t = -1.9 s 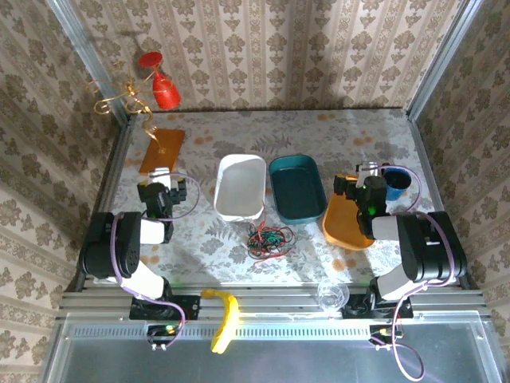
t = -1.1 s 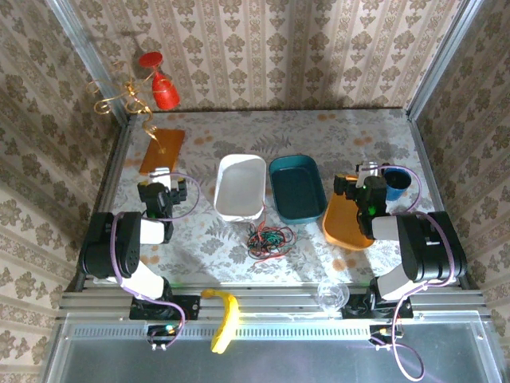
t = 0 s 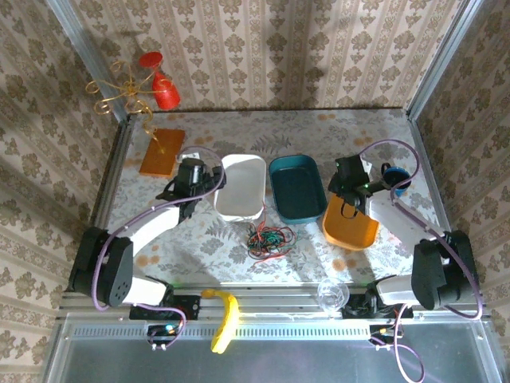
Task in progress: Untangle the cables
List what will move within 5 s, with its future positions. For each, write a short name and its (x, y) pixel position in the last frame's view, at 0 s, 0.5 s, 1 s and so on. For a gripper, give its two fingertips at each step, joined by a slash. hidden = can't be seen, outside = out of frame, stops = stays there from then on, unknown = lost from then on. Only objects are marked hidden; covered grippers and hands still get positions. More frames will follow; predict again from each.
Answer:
teal plastic bin: (297, 189) (296, 188) (292, 185) (287, 182) stops
orange plastic bin: (351, 213) (351, 212) (345, 199) (338, 186) (335, 178) stops
tangle of red, black and green cables: (270, 240) (270, 240) (270, 240) (270, 240) (270, 240) (270, 240) (270, 241) (268, 243) (266, 243) (270, 239) (277, 230)
black cable: (274, 239) (274, 239) (274, 239) (274, 239) (274, 239) (274, 239) (274, 239) (273, 240) (272, 241) (277, 234) (300, 212)
short green cable: (273, 238) (273, 238) (273, 238) (273, 238) (273, 238) (273, 238) (273, 238) (272, 240) (271, 240) (275, 232) (288, 217)
long green cable: (267, 239) (267, 239) (267, 239) (267, 239) (267, 239) (267, 239) (267, 240) (266, 241) (265, 241) (269, 234) (278, 224)
robot's left gripper: (191, 177)/(217, 171) (203, 181)/(228, 175) (204, 183)/(230, 176) (212, 184)/(235, 178) (219, 182)/(235, 175) (212, 158)/(237, 149) (235, 190)/(259, 200) (243, 217)/(263, 236) (245, 218)/(263, 236) (252, 226)/(262, 236) (263, 225)/(264, 226)
robot's right gripper: (338, 183)/(352, 189) (334, 185)/(343, 190) (330, 183)/(332, 184) (314, 162)/(315, 163) (300, 156)/(311, 159) (302, 150)/(316, 152) (283, 231)/(292, 226) (284, 235)/(291, 232) (286, 233)/(289, 232) (292, 220)/(293, 220) (310, 199)/(311, 199)

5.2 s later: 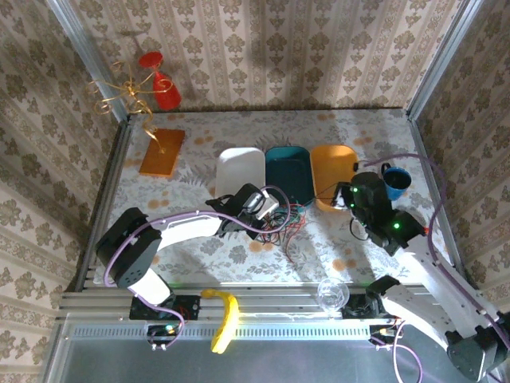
tangle of red, black and green cables: (280, 227) (283, 232) (286, 238) stops
black cable: (313, 200) (336, 192) (358, 183) (357, 178) (323, 177) (292, 208) (300, 208) (318, 201) (336, 194) (339, 172) (340, 158)
short green cable: (295, 211) (322, 200) (348, 190) (346, 184) (302, 184) (284, 210) (276, 215) (271, 214) (266, 214) (261, 209) (257, 206)
long green cable: (282, 220) (281, 229) (280, 237) (279, 242) stops
robot's left gripper: (263, 224)/(263, 224) (260, 225)/(261, 226) (247, 234)/(248, 235) (244, 224)/(255, 233) (250, 196)/(270, 213) (264, 203)/(280, 220) (273, 208)/(280, 215) (272, 210)/(272, 210) (264, 203)/(264, 203) (257, 199)/(257, 199) (255, 195)/(255, 195)
robot's right gripper: (340, 185)/(341, 185) (379, 185)/(379, 186) (415, 175)/(416, 175) (390, 165)/(391, 165) (336, 163)/(337, 163) (296, 190)/(296, 190) (293, 187)/(293, 187) (308, 182)/(308, 182) (361, 187)/(362, 187) (365, 169)/(366, 169) (370, 140)/(370, 140)

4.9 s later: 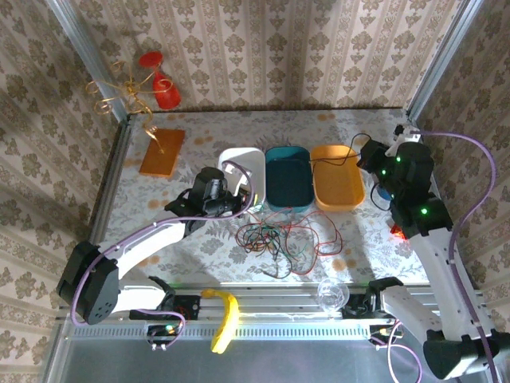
black cable: (341, 155) (335, 171) (331, 188) (336, 182) (334, 186) (332, 190) stops
short green cable: (257, 206) (257, 206) (257, 206) (257, 207) (257, 207) (259, 207) (262, 207) (267, 203) (268, 201) stops
robot's left gripper: (255, 195)/(256, 195) (255, 195)/(255, 195) (255, 196)/(255, 196) (255, 197)/(255, 197) (254, 198)/(255, 198) (258, 198)/(258, 198) (259, 197)/(259, 197) (265, 194)/(265, 194) (264, 191)/(265, 191) stops
robot's right gripper: (368, 142)/(369, 142) (355, 157)/(355, 157) (356, 178)/(356, 179) (365, 162)/(366, 163) (352, 172)/(353, 172) (342, 186)/(350, 189) (340, 166)/(354, 170) (276, 205)/(284, 204) (272, 210)/(279, 209) (271, 207)/(272, 207) (282, 199)/(283, 198)

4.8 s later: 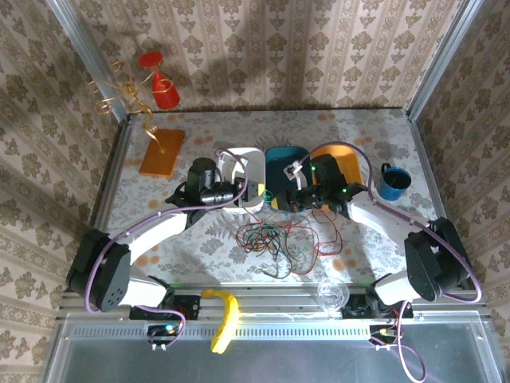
short green cable: (268, 196) (271, 199) (273, 207) (269, 206) (271, 196) (273, 186) (274, 183) (279, 184) (298, 186) (297, 187) (294, 185)
robot's left gripper: (263, 187)/(263, 187) (263, 192)/(263, 192) (264, 197)/(264, 197) (264, 196)/(264, 196) (251, 186)/(261, 190) (259, 186)/(265, 189) (267, 186)/(269, 187) (271, 190)/(271, 190) (264, 193)/(265, 193) (278, 187)/(284, 193) (287, 192)/(288, 192)
robot's right gripper: (274, 204)/(274, 204) (288, 194)/(288, 194) (283, 189)/(291, 188) (275, 207)/(279, 207) (276, 205)/(276, 205) (279, 192)/(279, 193) (279, 192)/(279, 192) (290, 187)/(290, 187) (310, 185)/(311, 185) (309, 188)/(310, 188) (302, 188)/(302, 188)

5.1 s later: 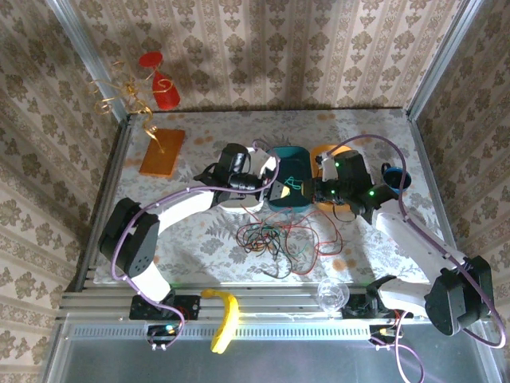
tangle of red, black and green cables: (285, 241) (285, 241) (285, 241) (285, 241) (285, 241) (286, 242) (287, 243) (288, 242) (292, 240) (302, 239) (301, 239)
short green cable: (293, 184) (288, 171) (287, 162) (288, 162) stops
long green cable: (276, 241) (276, 241) (276, 241) (276, 241) (276, 241) (276, 241) (276, 241) (279, 237) (289, 230) (305, 225) (302, 224)
robot's left gripper: (287, 191)/(287, 191) (260, 166)/(260, 166) (250, 167)/(262, 169) (224, 165)/(242, 166) (223, 172)/(242, 174) (258, 206)/(272, 218) (260, 216)/(273, 230) (262, 221)/(268, 228) (264, 227)/(264, 227) (261, 225)/(261, 225) (268, 210)/(278, 224)
robot's right gripper: (303, 188)/(303, 188) (307, 188)/(308, 188) (323, 179)/(323, 179) (310, 177)/(311, 177) (295, 171)/(310, 176) (301, 231)/(316, 230) (298, 250)/(309, 249) (302, 233)/(303, 233) (332, 204)/(333, 204) (365, 204)/(366, 204) (333, 205)/(334, 206)

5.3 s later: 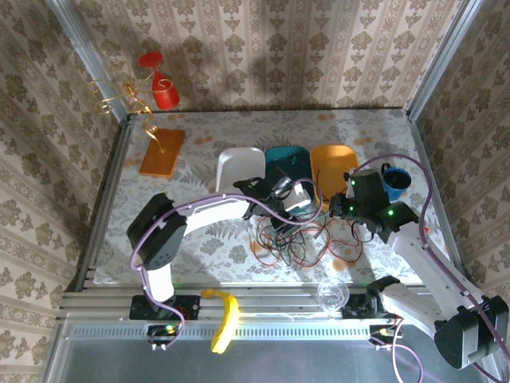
long green cable: (300, 223) (301, 219) (305, 219) (317, 221) (325, 222) (311, 214) (300, 209) (302, 206) (307, 208) (305, 226) (301, 228)
robot's left gripper: (287, 209)/(296, 226) (286, 220)/(286, 220) (275, 215)/(275, 215) (265, 220)/(265, 220) (254, 223)/(254, 223) (249, 219)/(249, 219) (260, 221)/(260, 221) (261, 222)/(261, 222) (257, 220)/(260, 224) (262, 210)/(272, 222) (270, 212)/(278, 223)
robot's right gripper: (332, 204)/(333, 204) (337, 202)/(337, 202) (351, 201)/(352, 202) (374, 206)/(375, 206) (392, 210)/(393, 211) (372, 196)/(372, 196) (322, 183)/(323, 183) (366, 162)/(367, 162) (323, 177)/(323, 177) (347, 210)/(350, 212) (321, 217)/(337, 218)

